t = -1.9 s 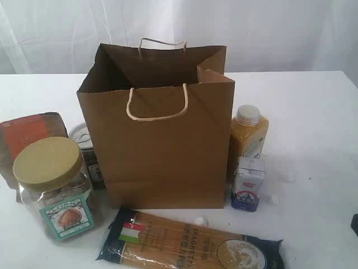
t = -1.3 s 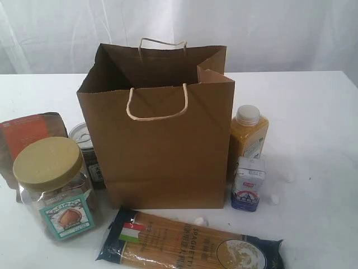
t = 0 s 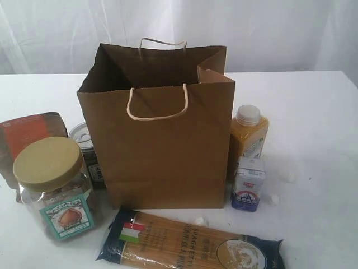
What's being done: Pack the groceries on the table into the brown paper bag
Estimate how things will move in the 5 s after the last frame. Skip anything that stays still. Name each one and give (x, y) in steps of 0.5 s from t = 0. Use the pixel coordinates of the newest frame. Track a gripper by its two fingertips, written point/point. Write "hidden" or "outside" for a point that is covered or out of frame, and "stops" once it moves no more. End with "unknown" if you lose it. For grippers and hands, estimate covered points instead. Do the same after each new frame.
yellow grain bottle with white cap: (247, 143) (247, 143) (247, 143) (247, 143) (247, 143) (247, 143) (247, 143) (248, 143) (255, 141) (255, 135) (247, 124)
robot's right gripper: outside outside outside (275, 30)/(276, 26) (253, 85)/(256, 56) (253, 113)/(253, 86) (271, 142)/(264, 115) (254, 147)/(246, 120) (275, 154)/(271, 133) (272, 149)/(280, 132) (244, 130)/(258, 112)

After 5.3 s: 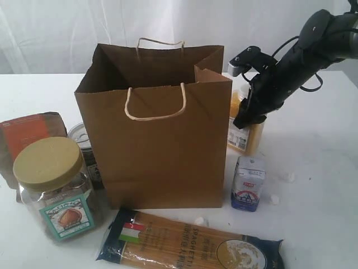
yellow grain bottle with white cap: (246, 120) (284, 122) (230, 76) (177, 29) (144, 10) (144, 34) (144, 57) (144, 58) hidden hidden hidden
brown paper bag: (157, 126) (157, 126) (157, 126) (157, 126) (157, 126) (157, 126) (157, 126) (158, 126) (173, 120) (182, 117) (183, 117)
robot's right gripper: (237, 127)/(249, 113) (264, 115)/(280, 102) (288, 21)/(317, 7) outside outside (125, 21)/(148, 18) (127, 39)/(148, 35) (126, 39)/(148, 35) (112, 32)/(151, 28) (112, 31)/(151, 28) outside

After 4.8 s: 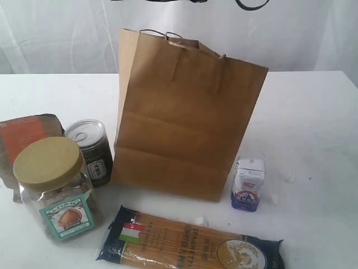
brown paper bag: (183, 117) (183, 117) (183, 117) (183, 117) (183, 117) (180, 117) (168, 120) (155, 123) stops
robot's right gripper: outside outside outside (246, 39)/(246, 39) outside (167, 21)/(167, 21) (134, 78)/(134, 78) (142, 30)/(142, 30) (329, 59)/(329, 59) (304, 206)/(304, 206) (285, 205)/(285, 205)

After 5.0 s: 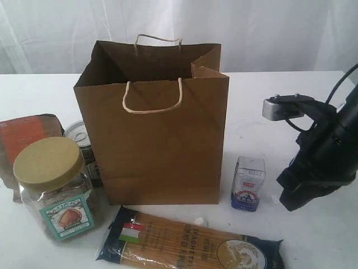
robot's left gripper: outside outside outside outside outside outside outside (43, 118)/(47, 141) (49, 79)/(66, 131) (49, 74)/(69, 124) (62, 89)/(85, 130)
robot's right gripper: (285, 205)/(285, 205) (305, 137)/(306, 137) (313, 169)/(313, 169) outside outside outside outside outside outside outside outside

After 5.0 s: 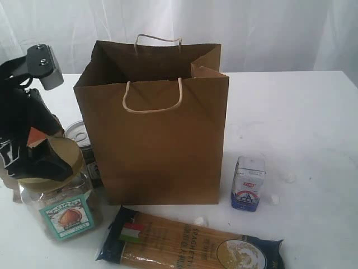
clear nut jar with gold lid: (57, 189) (50, 193) (44, 199) (40, 204) (49, 179) (78, 105) (107, 32) (133, 13) (145, 22) (151, 28) (155, 35)
robot's left gripper: (62, 89)/(85, 130) (58, 100)/(74, 145) (53, 108)/(70, 151) (52, 112)/(68, 154) (36, 94)/(58, 139) outside outside outside outside outside outside
robot's right gripper: outside outside outside outside outside outside (355, 187)/(355, 187) (355, 190)/(355, 190) stops

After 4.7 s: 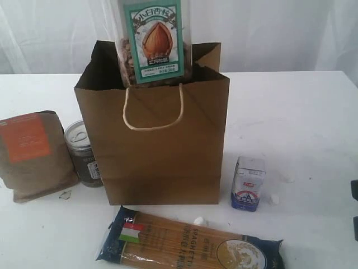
clear nut jar with gold lid: (153, 30) (156, 38) (163, 47) (178, 60) (193, 72) (203, 81) (203, 84) (200, 92) hidden hidden hidden
robot's left gripper: outside outside outside outside outside/(247, 11) (223, 3)/(247, 31) (223, 8)/(246, 33) (219, 15)/(243, 44) (220, 14)/(243, 43) outside/(234, 23) outside
robot's right gripper: (355, 191)/(355, 191) (353, 193)/(353, 193) (349, 198)/(349, 198) (349, 198)/(349, 198) (349, 201)/(349, 201) (349, 202)/(349, 202) (344, 202)/(344, 202) stops

